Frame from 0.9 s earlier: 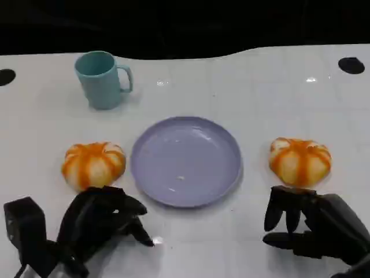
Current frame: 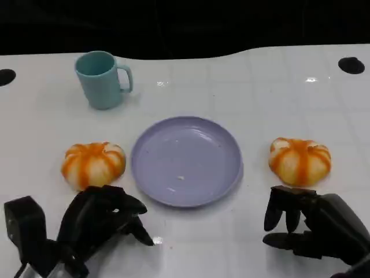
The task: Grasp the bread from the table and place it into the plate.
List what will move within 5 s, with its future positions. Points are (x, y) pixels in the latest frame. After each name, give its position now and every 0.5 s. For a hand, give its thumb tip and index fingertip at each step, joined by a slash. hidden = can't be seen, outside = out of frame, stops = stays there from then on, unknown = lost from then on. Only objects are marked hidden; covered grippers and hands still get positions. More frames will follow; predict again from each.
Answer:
round orange-striped bread: (300, 162) (300, 162) (300, 162) (300, 162) (300, 162) (300, 162) (300, 162) (296, 155) (292, 147) (278, 139) (233, 136)
right robot hand: (264, 239)/(267, 230) (263, 233)/(258, 217) (268, 215)/(254, 184) (280, 194)/(263, 147) (291, 197)/(270, 134) (294, 197)/(270, 137) (298, 193)/(277, 138) (293, 184)/(277, 136) (286, 174)/(274, 134) (272, 165)/(262, 131) (230, 164)/(214, 130)

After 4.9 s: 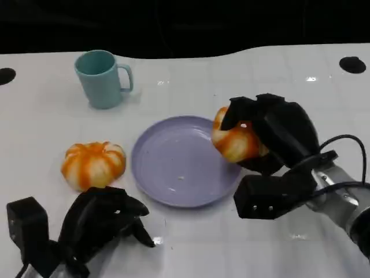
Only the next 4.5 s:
round orange-striped bread: (240, 134) (203, 141) (190, 154) (176, 167) (173, 170) stops
right robot hand: (237, 163)/(223, 129) (204, 169)/(182, 135) (199, 169)/(177, 130) (193, 169)/(172, 125) (212, 179)/(191, 138) (236, 193)/(217, 155) (272, 221)/(258, 229) (284, 234)/(272, 243) (286, 230)/(273, 239) (286, 228)/(274, 236)

